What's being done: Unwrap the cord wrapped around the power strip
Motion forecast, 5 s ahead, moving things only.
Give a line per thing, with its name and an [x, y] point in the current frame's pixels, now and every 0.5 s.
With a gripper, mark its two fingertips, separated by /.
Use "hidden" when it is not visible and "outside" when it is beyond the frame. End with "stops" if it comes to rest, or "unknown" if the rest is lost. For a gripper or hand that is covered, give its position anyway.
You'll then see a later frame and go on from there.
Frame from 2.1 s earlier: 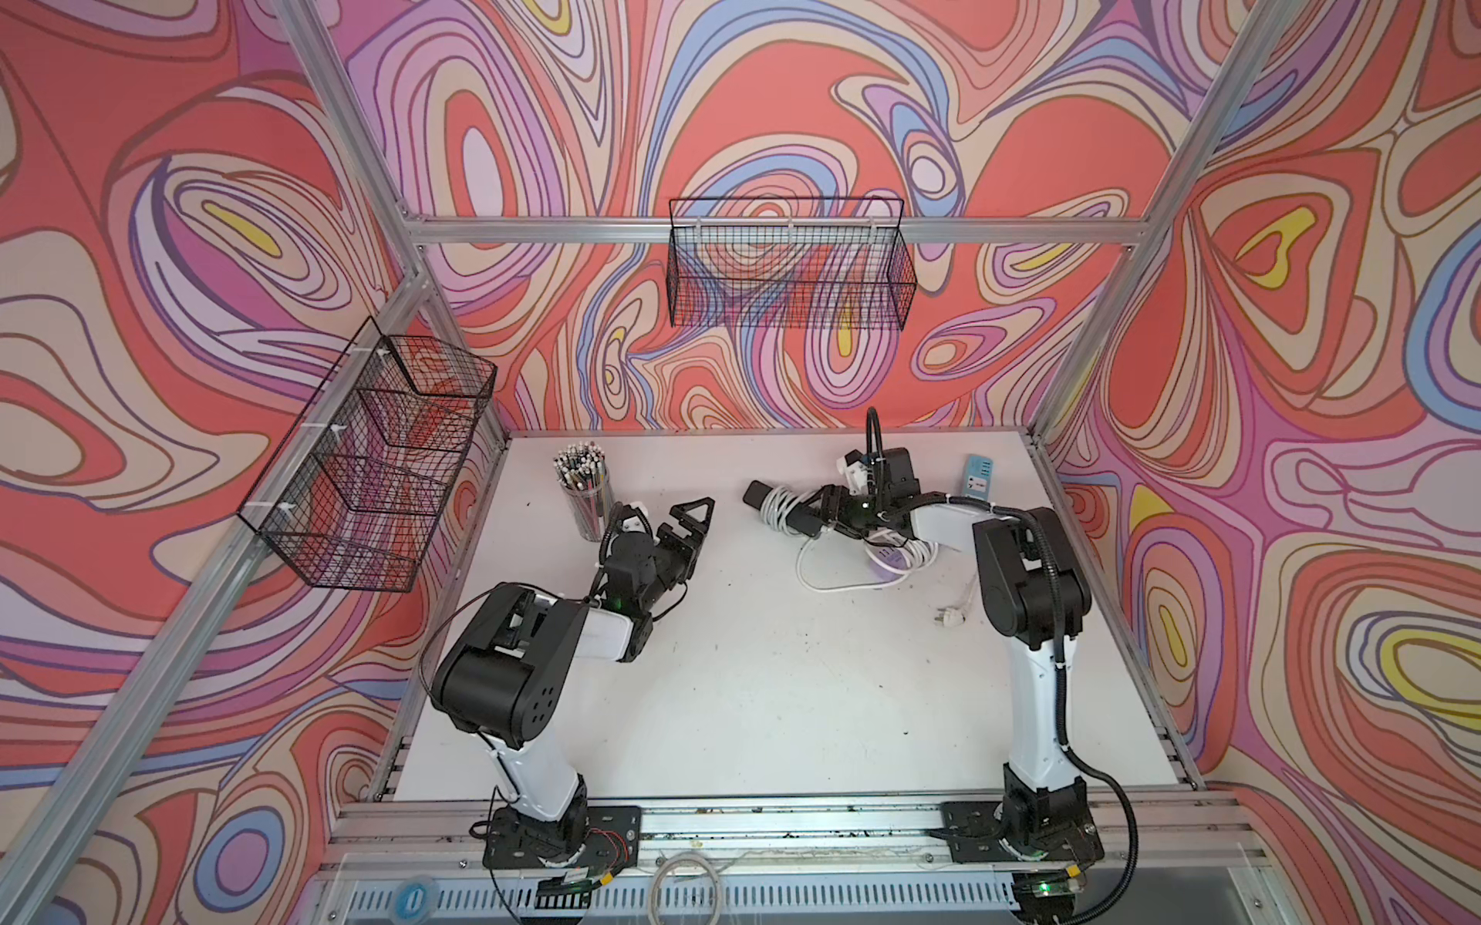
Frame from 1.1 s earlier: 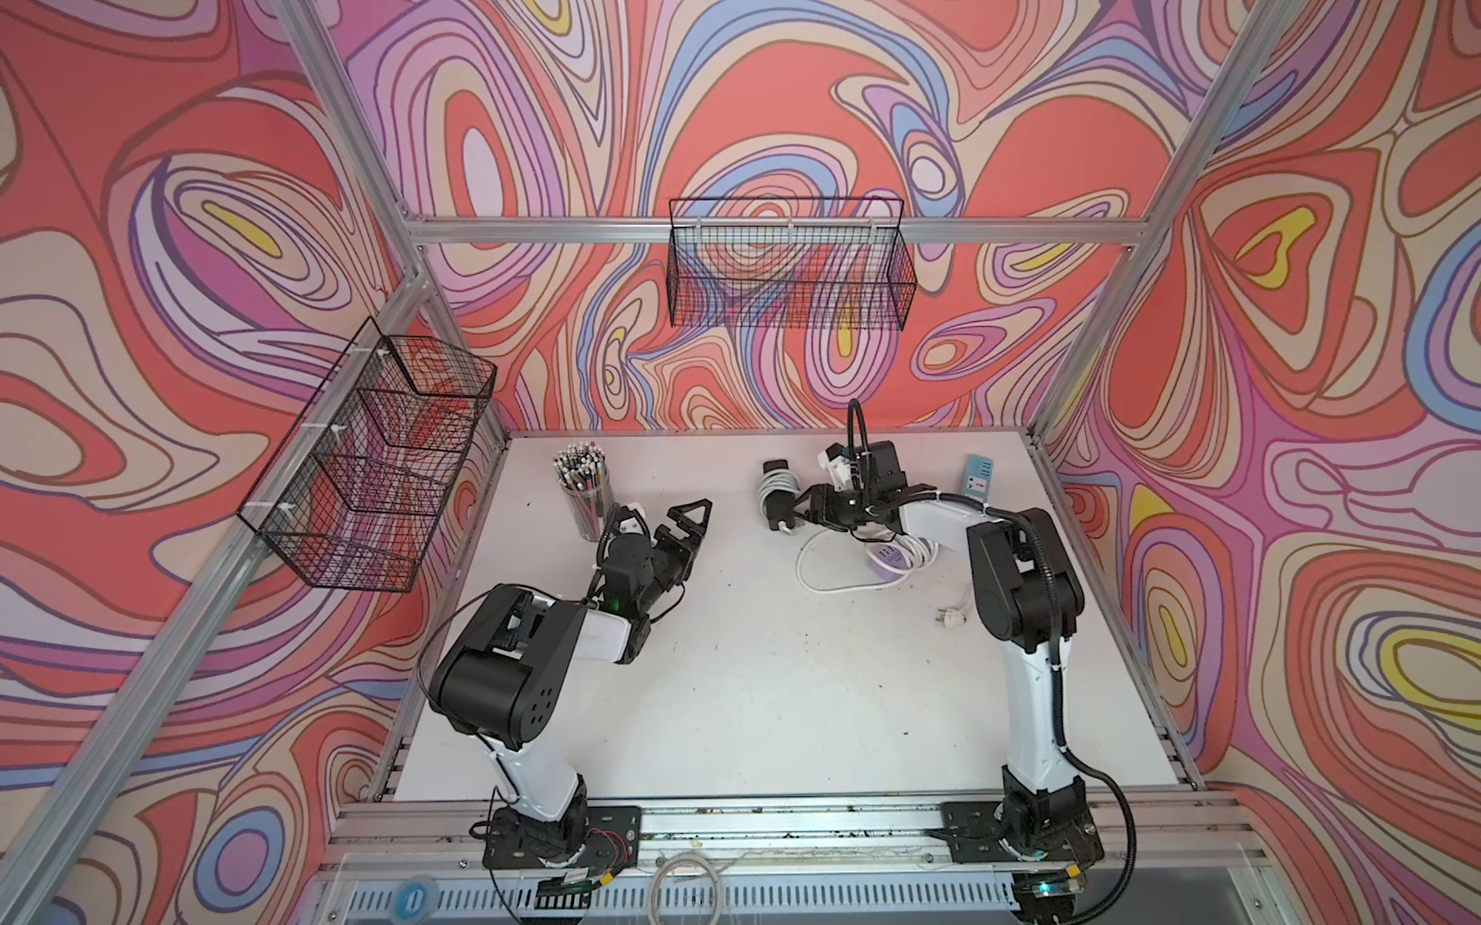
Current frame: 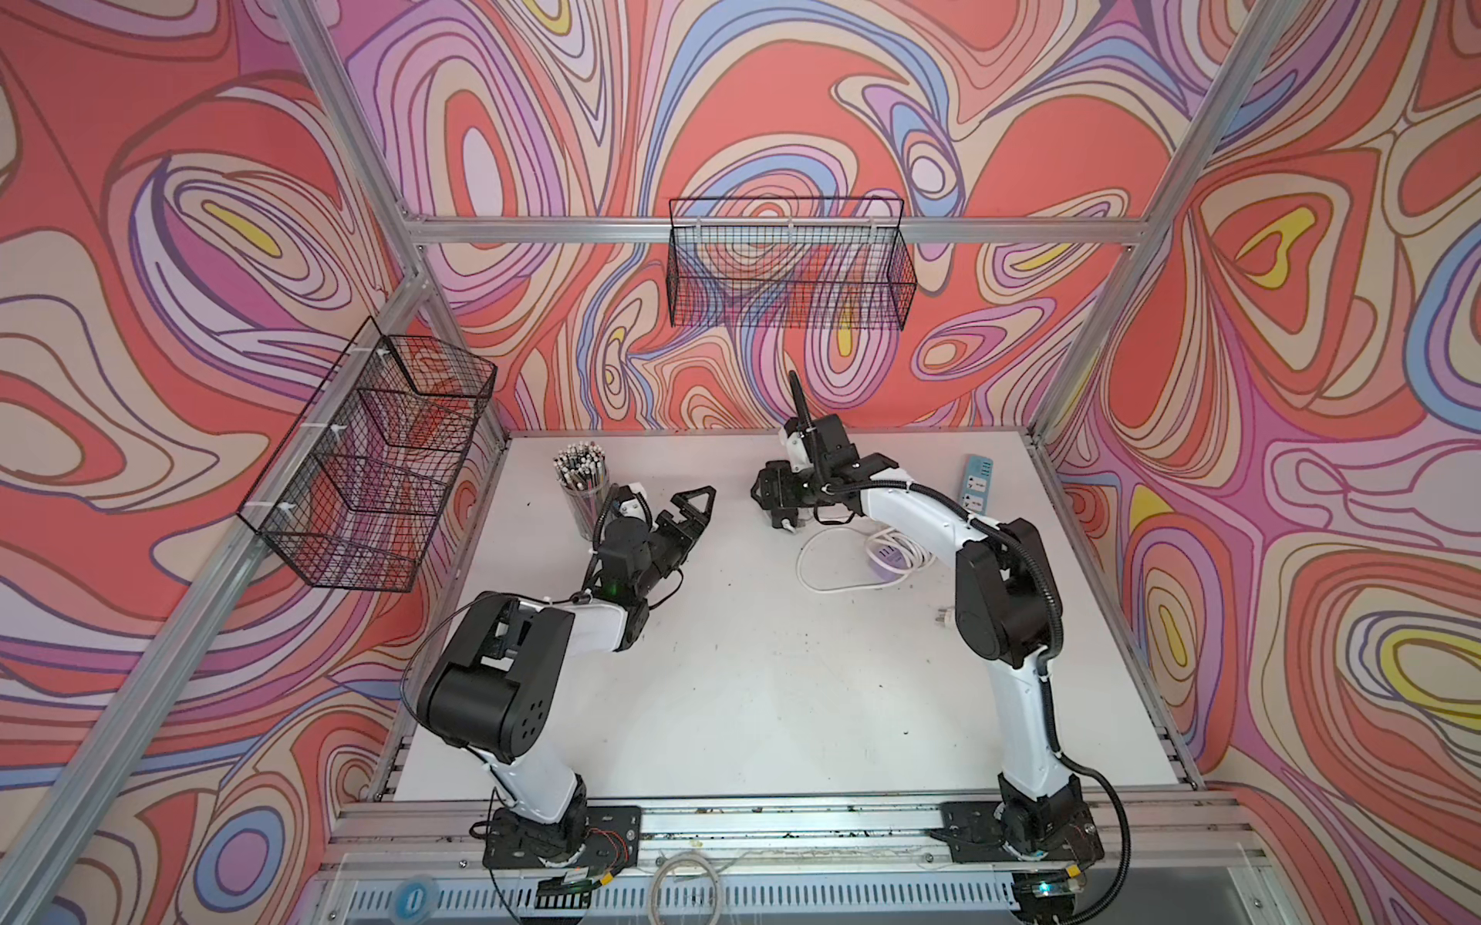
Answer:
black power strip wrapped in white cord: [780, 495] [780, 495] [780, 495] [780, 495] [777, 495] [781, 482] [778, 491] [770, 493] [757, 489] stops
robot's left gripper: [695, 521]/[713, 490] [687, 520]/[708, 491] [682, 518]/[705, 491] [678, 517]/[703, 490] [675, 516]/[701, 490] [671, 492]/[704, 477] [668, 425]/[718, 467] [672, 471]/[711, 519] [675, 438]/[698, 482] [684, 443]/[699, 493] [711, 446]/[716, 489]
robot's right gripper: [755, 492]/[798, 490] [773, 509]/[820, 501] [759, 509]/[804, 500] [762, 524]/[803, 514] [774, 518]/[796, 513] [789, 496]/[806, 498] [774, 535]/[780, 547] [784, 501]/[780, 518] [773, 521]/[768, 539] [781, 508]/[772, 525] [780, 511]/[771, 527]

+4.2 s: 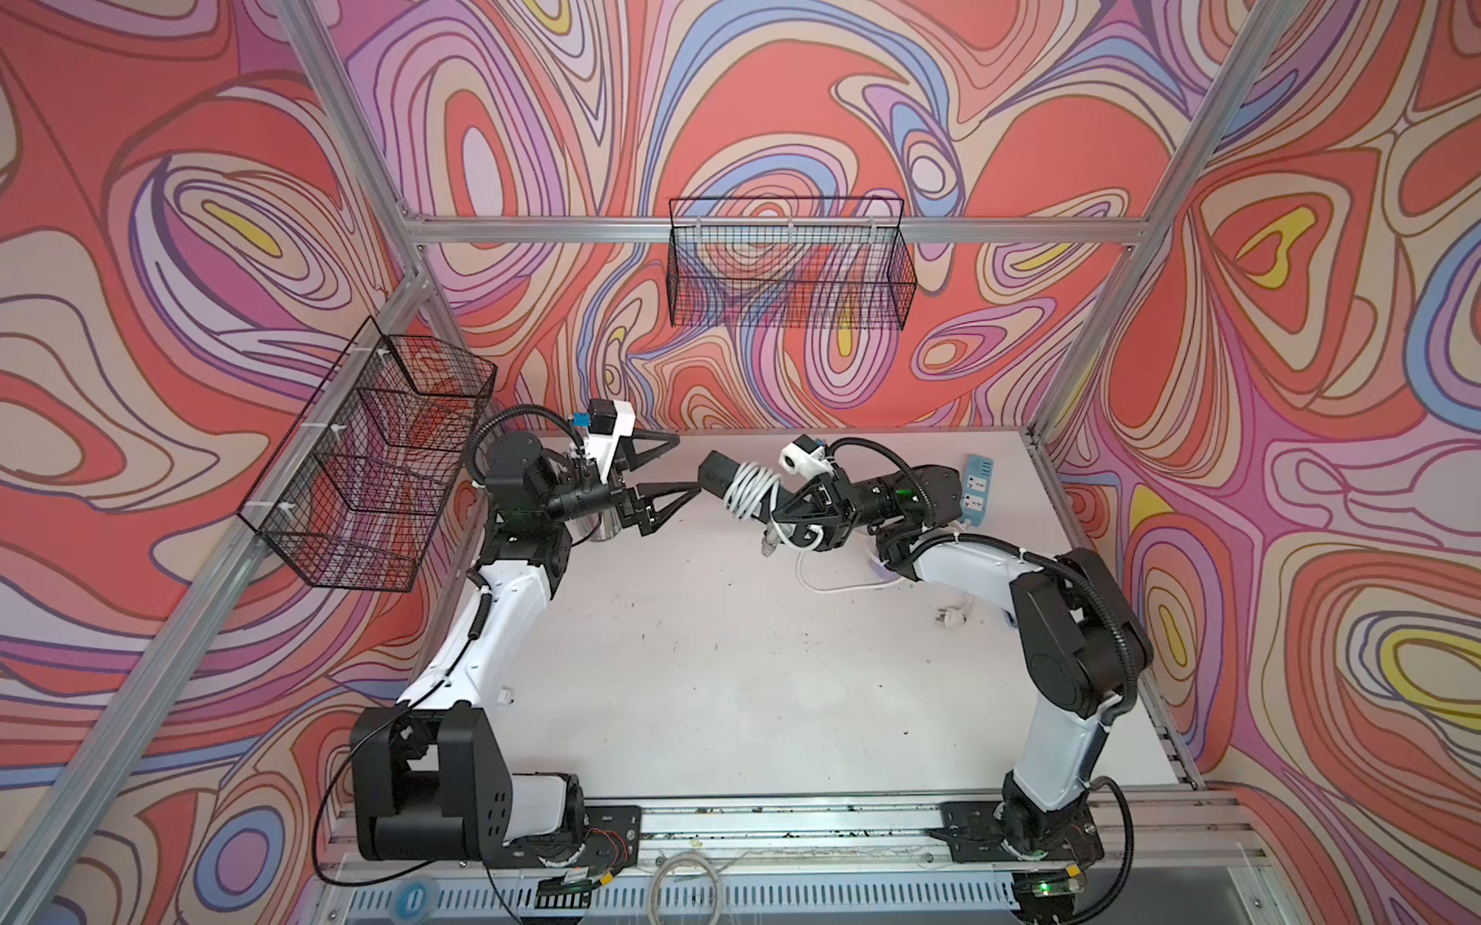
robot's left gripper: [679, 441]/[699, 488] [696, 440]/[705, 487] [711, 446]/[716, 490] [706, 452]/[715, 501] [704, 452]/[712, 494] [714, 438]/[717, 477] [719, 445]/[719, 480] [724, 447]/[723, 480] [726, 458]/[724, 485] stops
robot's right gripper: [774, 516]/[768, 534] [785, 507]/[775, 522] [777, 511]/[769, 528] [764, 505]/[764, 520] [776, 507]/[775, 524] [771, 519]/[770, 537] [779, 511]/[775, 531] [776, 506]/[770, 528] [777, 510]/[770, 532] [778, 505]/[766, 541] [785, 487]/[773, 529]

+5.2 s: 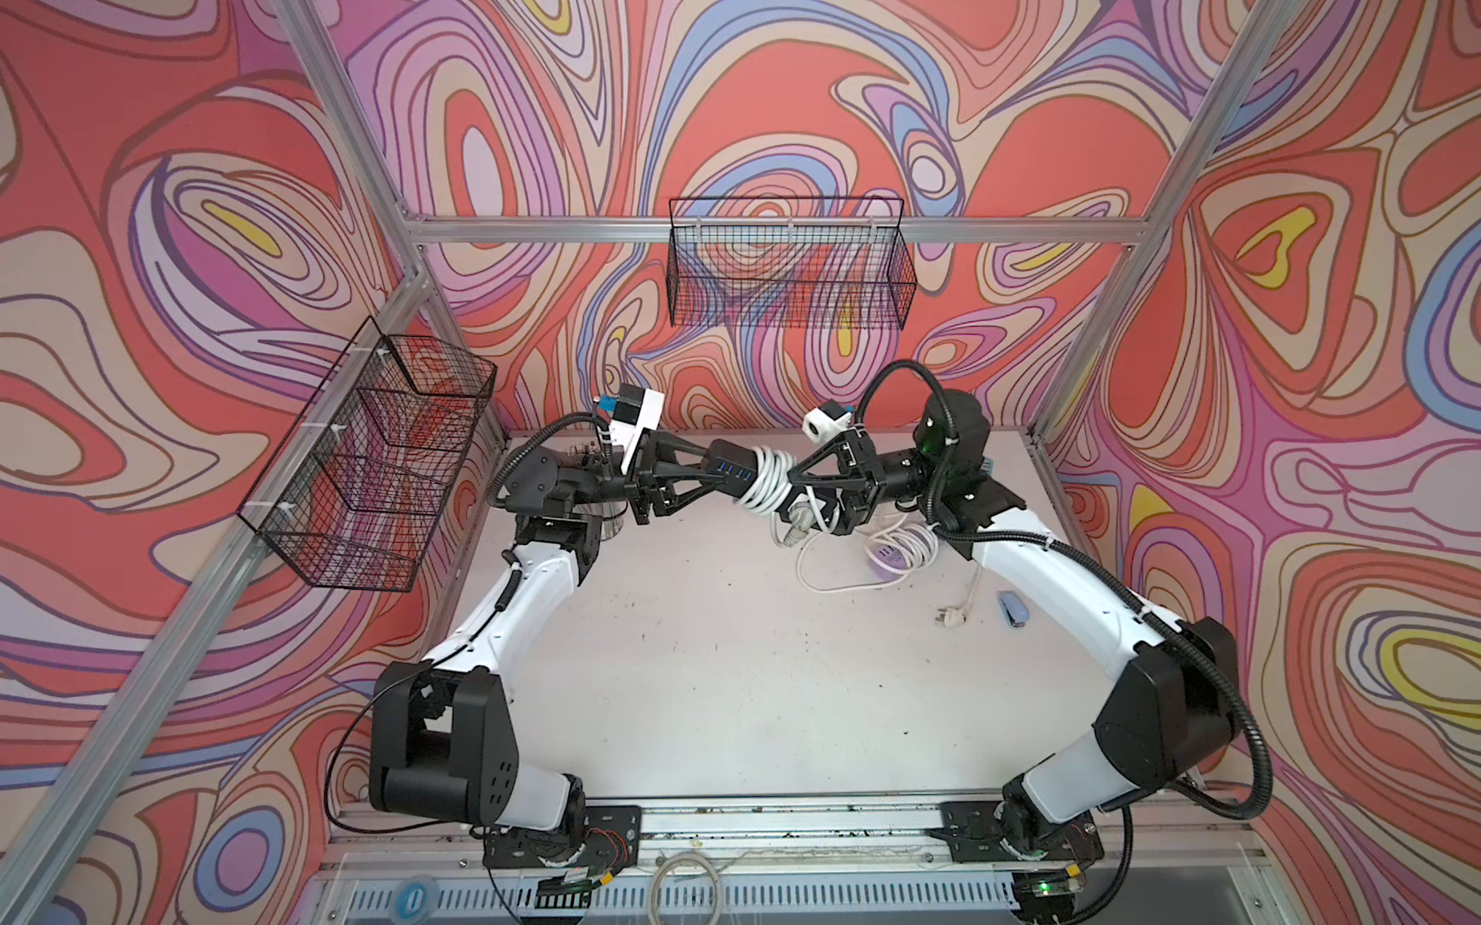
black power strip wrapped in white cord: [761, 481] [752, 466] [742, 450] [740, 443] [743, 441] [743, 439] [743, 439] [742, 438] [740, 437] [736, 438] [727, 453]
robot's left gripper: [725, 462]/[724, 480] [717, 458]/[720, 477] [701, 446]/[710, 462] [701, 450]/[712, 466] [698, 444]/[710, 461] stops
robot's right gripper: [790, 477]/[782, 515] [798, 486]/[811, 509] [807, 476]/[836, 487] [812, 467]/[839, 484] [819, 416]/[811, 456] [804, 398]/[793, 438] [779, 407]/[774, 433] [778, 406]/[772, 429] [777, 402]/[772, 425] [771, 404]/[767, 426] [763, 410]/[761, 432]

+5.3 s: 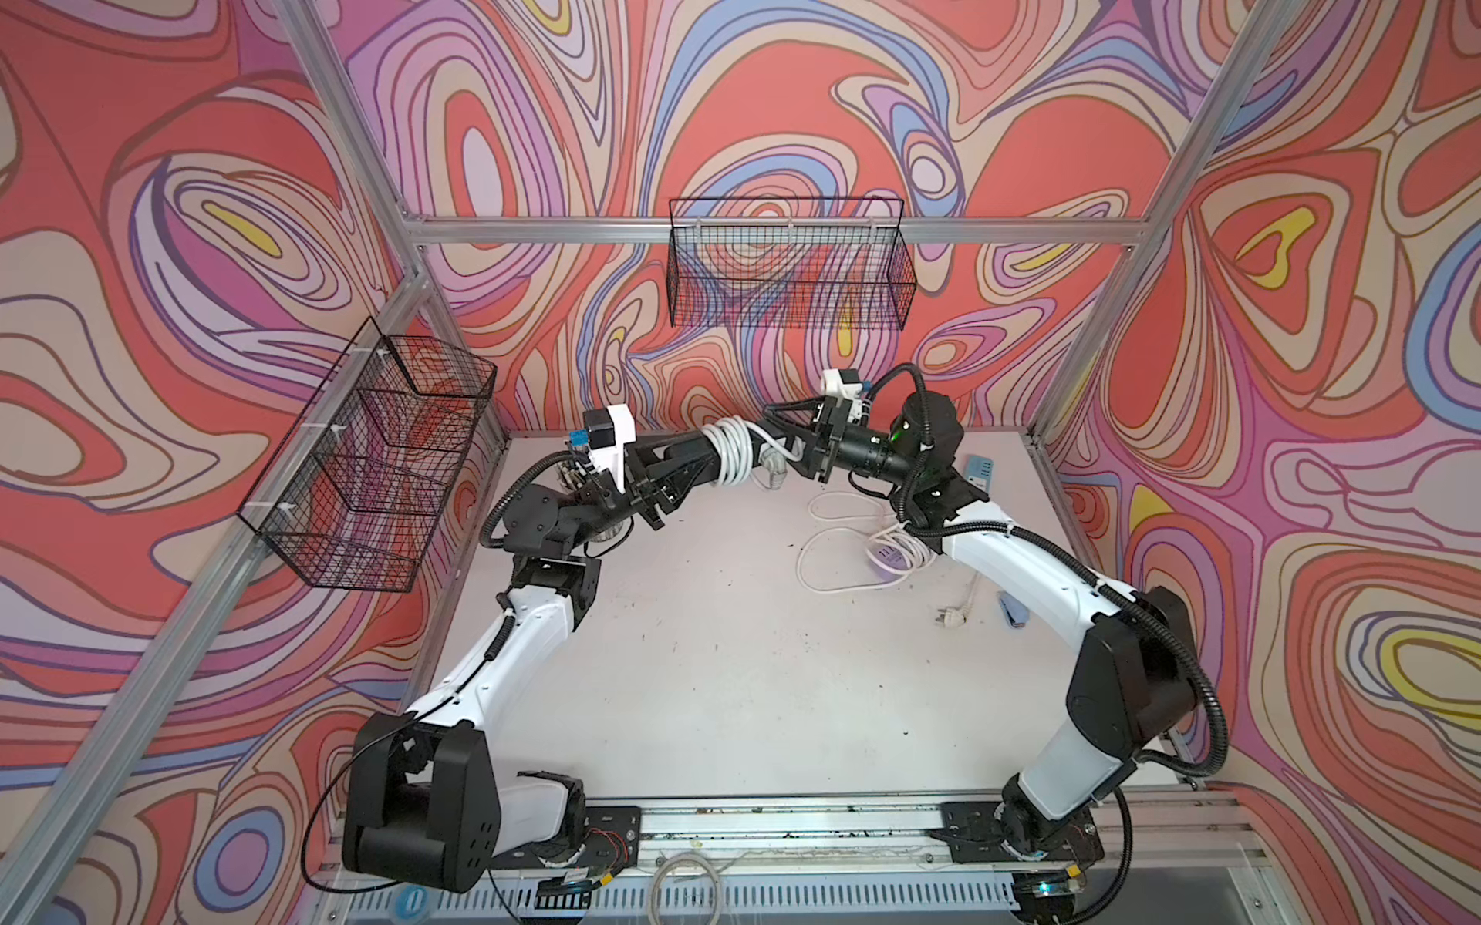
black power strip wrapped in white cord: [727, 451] [725, 444] [709, 420] [697, 413] [696, 423] [708, 436] [721, 439] stops
robot's left gripper: [704, 438]/[713, 454] [701, 436]/[710, 451] [688, 395]/[699, 407] [665, 399]/[674, 408] [676, 411]/[688, 424] [691, 427]/[703, 441] [699, 422]/[709, 434] stops
robot's right gripper: [763, 410]/[761, 432] [789, 388]/[802, 418] [835, 395]/[879, 394] [768, 454]/[813, 427] [742, 465]/[784, 436] [747, 493]/[787, 464] [761, 507]/[798, 478] [753, 487]/[777, 470] [752, 472]/[771, 457] stops

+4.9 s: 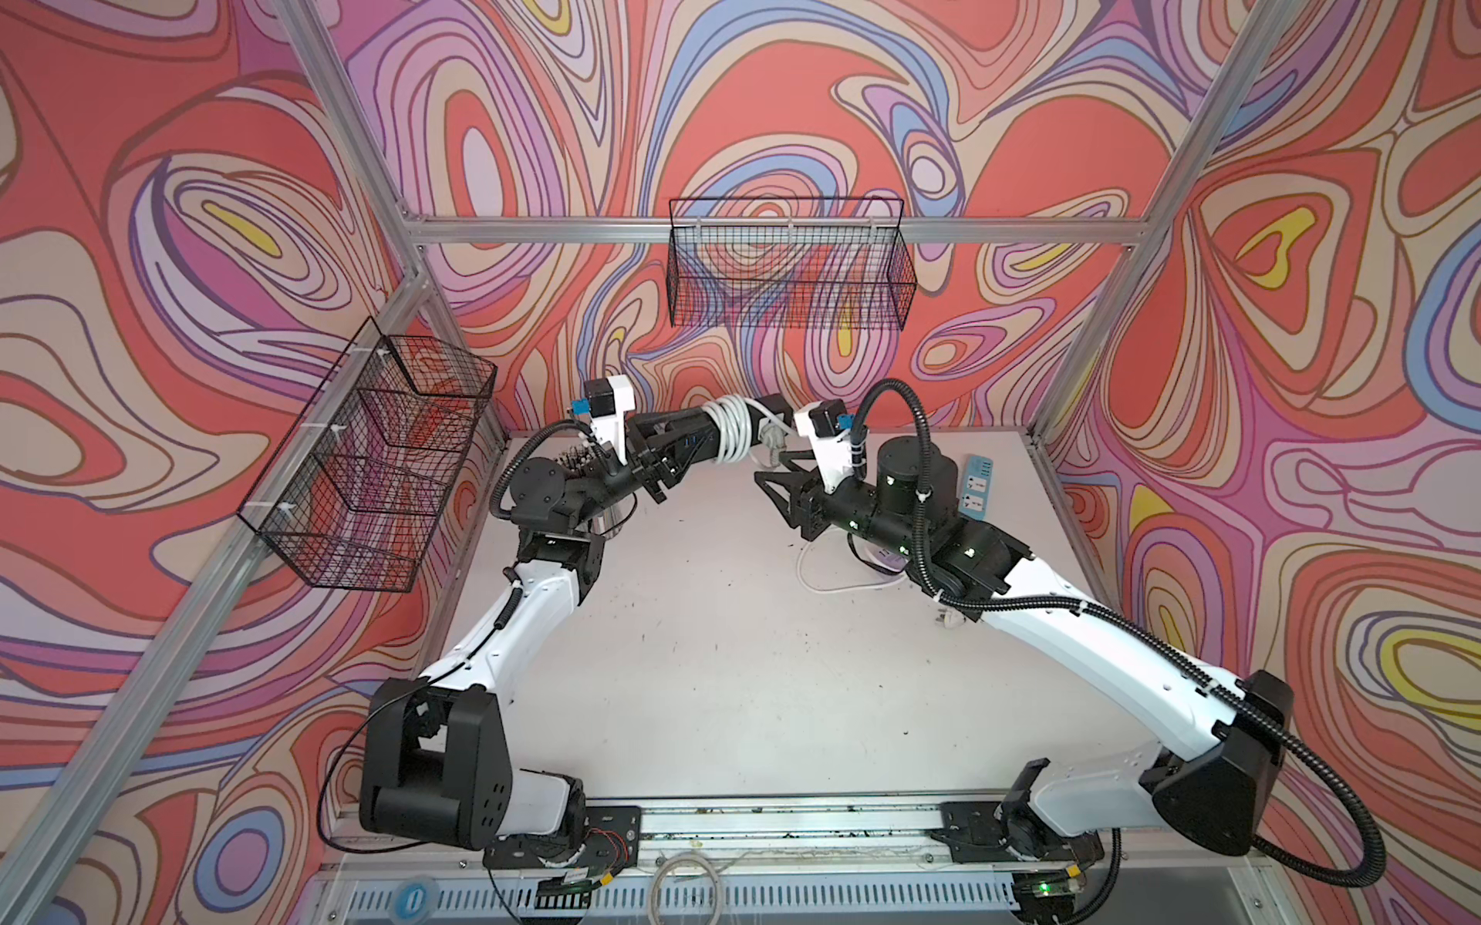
robot's right gripper: [757, 475]/[779, 459] [767, 464]/[790, 449] [769, 455]/[774, 452] [761, 450]/[766, 447] [779, 450]/[785, 447] [770, 453]/[775, 450] [742, 451]/[748, 449] [766, 448]/[772, 446] [777, 449]/[781, 446] [737, 451]/[742, 448] [752, 445]/[758, 443]

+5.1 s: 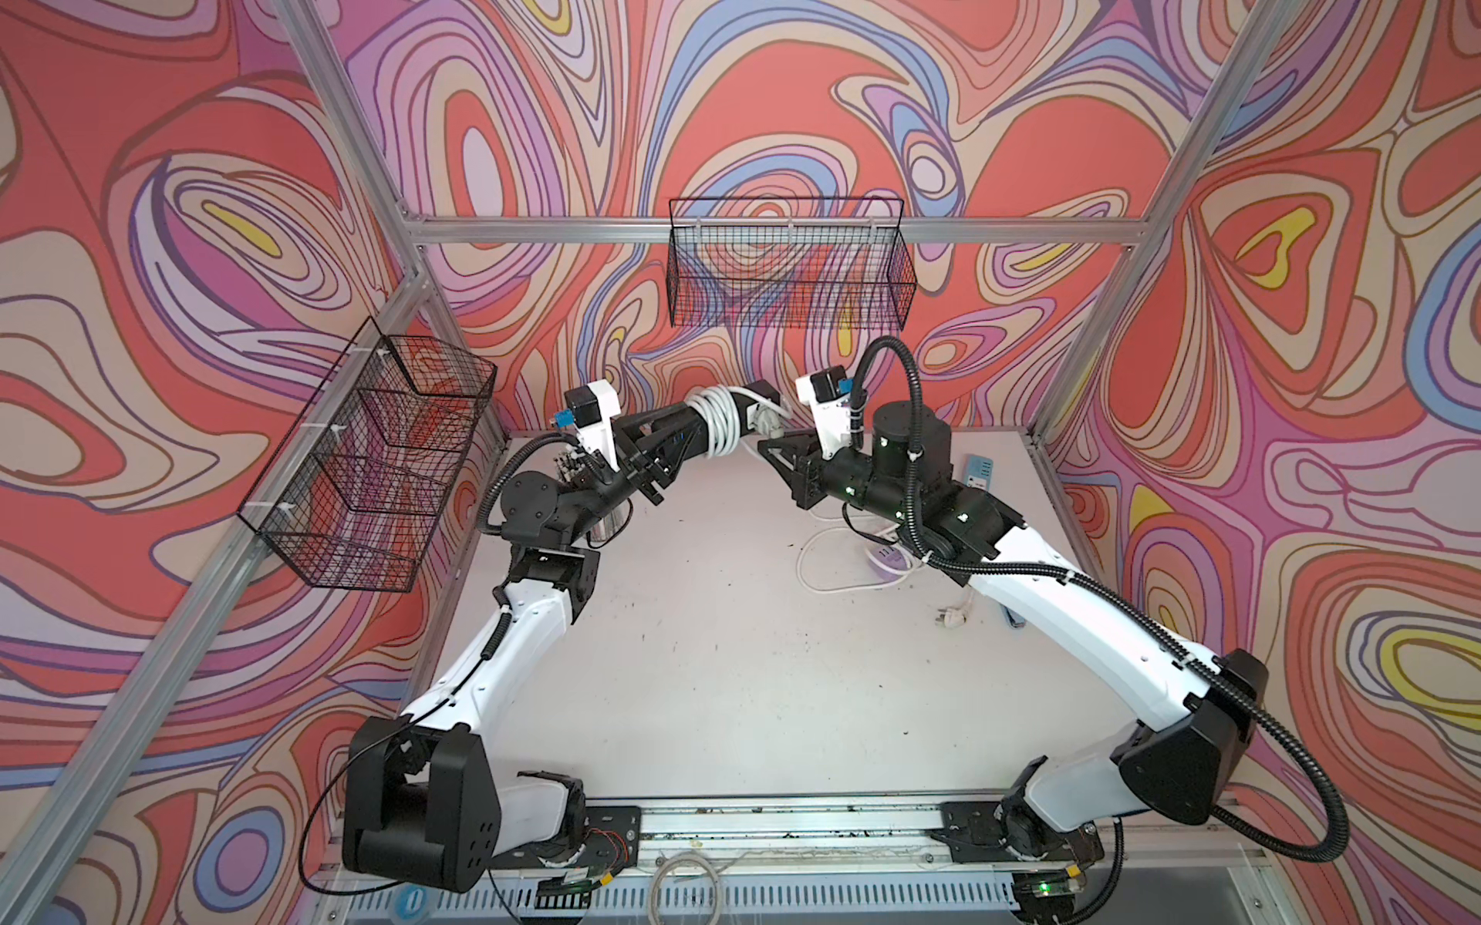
robot's right gripper: [763, 443]/[768, 440] [761, 446]/[766, 443] [722, 448]/[728, 445] [719, 446]/[725, 443] [767, 443]/[772, 440] [749, 469]/[753, 465] [741, 496]/[778, 456] [797, 465]/[842, 433] [797, 476]/[830, 445] [767, 461]/[781, 433] [758, 448]/[767, 421]

